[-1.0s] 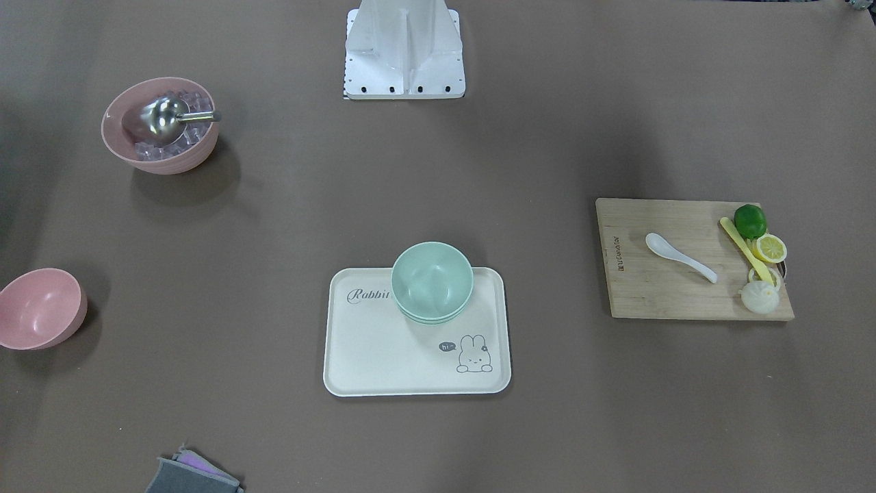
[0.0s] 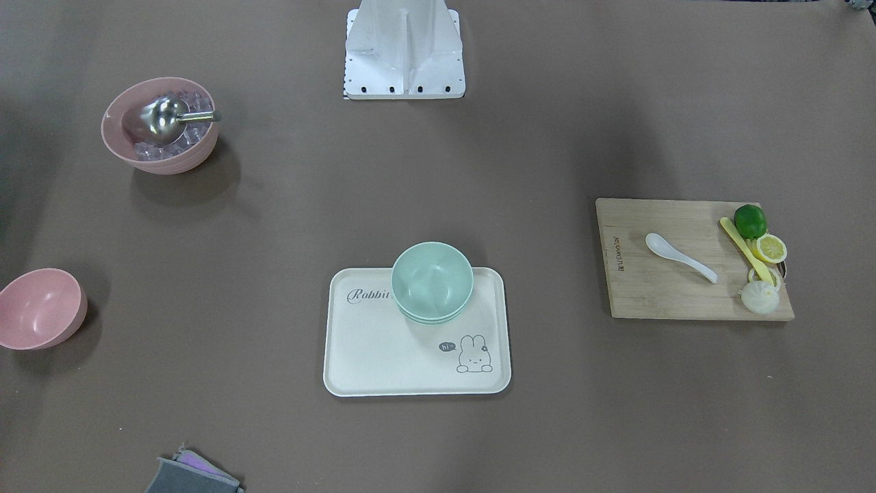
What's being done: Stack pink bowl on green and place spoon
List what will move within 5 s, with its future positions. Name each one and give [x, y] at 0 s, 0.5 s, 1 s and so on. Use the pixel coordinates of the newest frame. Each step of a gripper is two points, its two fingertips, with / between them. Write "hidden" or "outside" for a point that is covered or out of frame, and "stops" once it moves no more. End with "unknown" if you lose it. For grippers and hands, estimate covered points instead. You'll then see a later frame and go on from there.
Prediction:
small pink bowl: [40, 308] [40, 308] [40, 308] [42, 308] [55, 307] [68, 307] [163, 296] [293, 282] [423, 267] [431, 271] [430, 276]
robot's left gripper: outside outside outside outside outside outside [861, 213]/[816, 217] [776, 238]/[734, 249] [752, 245]/[710, 257] [731, 251]/[690, 265] [712, 259]/[679, 273]
robot's right gripper: outside outside outside [27, 295]/outside [34, 295]/outside [27, 308]/[20, 310] [155, 303]/[153, 303] [349, 269]/[346, 268] [396, 262]/[394, 262] [410, 267]/[407, 266] [425, 265]/[388, 259]

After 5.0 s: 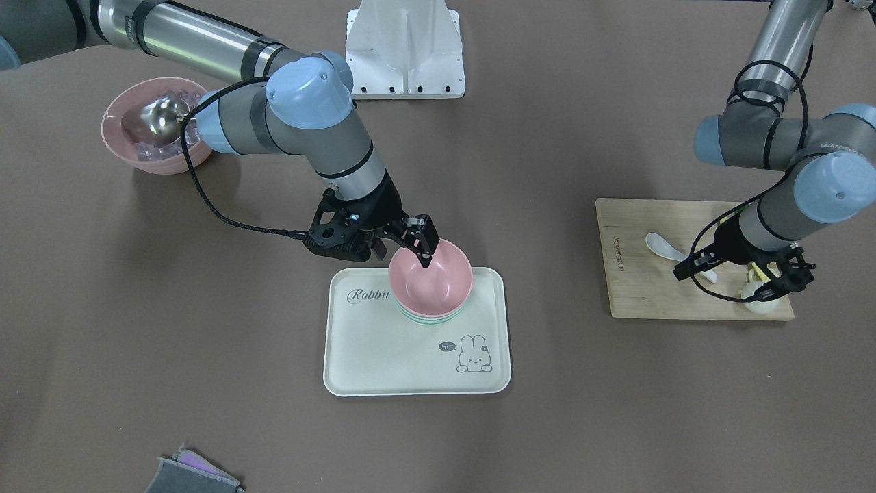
white spoon: [679, 256] [678, 260] [623, 268] [560, 278] [512, 283] [470, 287] [446, 289] stops
robot's left gripper: [711, 259]/[679, 273] [699, 264]/[681, 273] [677, 272]/[674, 273] [591, 291]/[588, 293] [483, 297]/[479, 299] [507, 279]/[471, 290] [669, 253]/[623, 251] [868, 230]/[813, 219] outside outside outside
robot's right gripper: [426, 264]/[387, 258] [416, 260]/[368, 252] [356, 263]/[310, 254] [179, 274]/[133, 267] [97, 269]/[49, 267] [75, 273]/[26, 270] outside outside outside outside outside

